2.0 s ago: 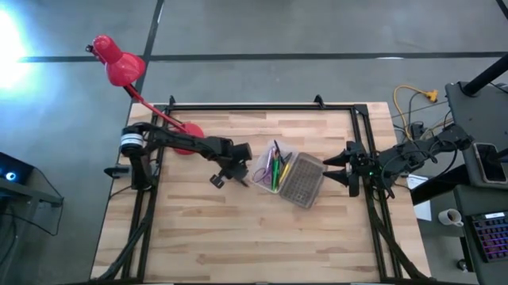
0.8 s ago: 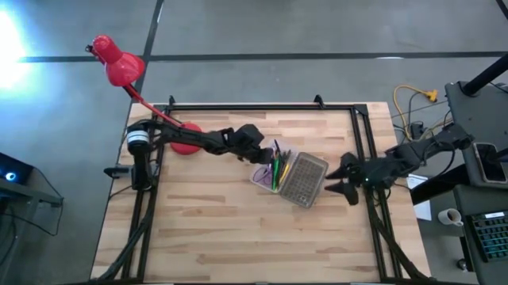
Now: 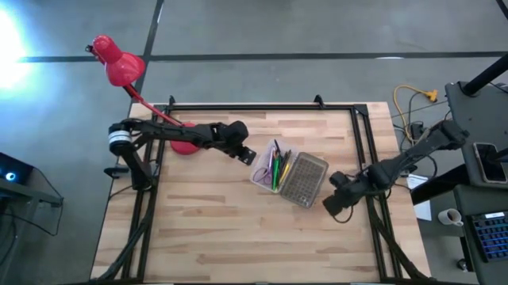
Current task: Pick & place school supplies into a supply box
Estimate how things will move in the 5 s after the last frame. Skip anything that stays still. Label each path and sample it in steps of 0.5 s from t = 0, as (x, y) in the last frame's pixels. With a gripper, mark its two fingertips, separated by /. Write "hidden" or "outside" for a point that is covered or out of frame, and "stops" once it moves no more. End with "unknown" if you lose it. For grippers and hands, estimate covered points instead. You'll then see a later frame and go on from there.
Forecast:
plastic supply box with gray lid: (288, 174) (288, 174) (288, 174) (284, 172) (279, 169) (278, 170) (285, 173) (286, 173) (283, 171) (277, 168) (273, 167)
robot's left gripper: (247, 154)/(249, 156) (242, 156)/(242, 156) (247, 153)/(247, 153) (248, 153)/(248, 153) (248, 154)/(248, 154) (252, 165)/(252, 165) (250, 167)/(250, 167) (250, 167)/(250, 167) (248, 168)/(248, 168) (250, 167)/(250, 167) (252, 168)/(252, 168)
robot's right gripper: (328, 208)/(336, 203) (334, 207)/(343, 203) (330, 193)/(332, 193) (319, 184)/(320, 184) (306, 175)/(306, 175) (288, 157)/(289, 157) (334, 168)/(335, 168) (327, 187)/(327, 187) (313, 180)/(314, 180) (302, 169)/(302, 169) (294, 161)/(294, 161)

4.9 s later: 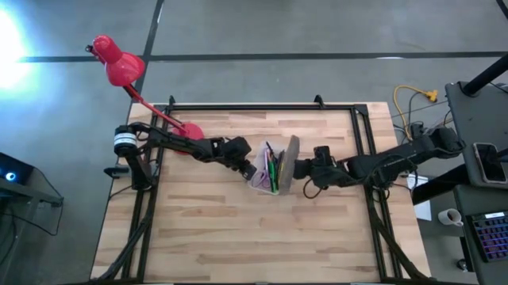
plastic supply box with gray lid: (274, 167) (269, 169) (270, 175) (279, 180) (280, 182) (282, 185) (282, 185) (283, 187) (284, 193) stops
robot's left gripper: (252, 168)/(252, 168) (252, 169)/(252, 169) (254, 173)/(254, 173) (255, 183)/(255, 183) (260, 177)/(260, 177) (263, 180)/(263, 180) (264, 180)/(264, 180) (267, 181)/(267, 181) (269, 184)/(269, 184) (272, 191)/(272, 191) (266, 195)/(266, 195)
robot's right gripper: (295, 161)/(296, 161) (274, 178)/(274, 178) (268, 169)/(268, 169) (276, 179)/(276, 179) (277, 185)/(277, 185) (279, 185)/(279, 185) (279, 185)/(279, 185) (281, 186)/(281, 186) (280, 192)/(280, 192) (281, 194)/(281, 194) (278, 187)/(278, 187)

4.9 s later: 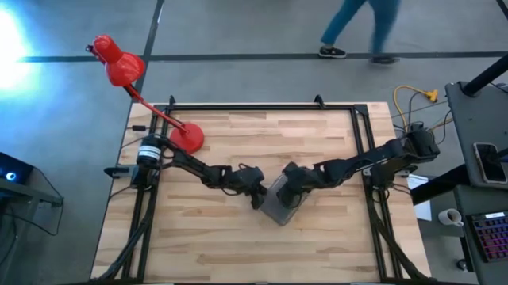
robot's left gripper: (268, 194)/(268, 194) (254, 188)/(254, 188) (220, 175)/(220, 175) (203, 176)/(203, 176) (199, 169)/(199, 169) (197, 172)/(197, 172) (199, 172)/(199, 172) (200, 172)/(200, 172) (205, 176)/(205, 176) (209, 180)/(209, 180) (210, 182)/(210, 182)
robot's right gripper: (279, 189)/(279, 189) (288, 183)/(288, 182) (300, 178)/(300, 178) (287, 185)/(287, 185) (311, 180)/(311, 179) (318, 182)/(318, 182) (321, 177)/(321, 177) (336, 164)/(335, 164) (332, 166)/(332, 166) stops

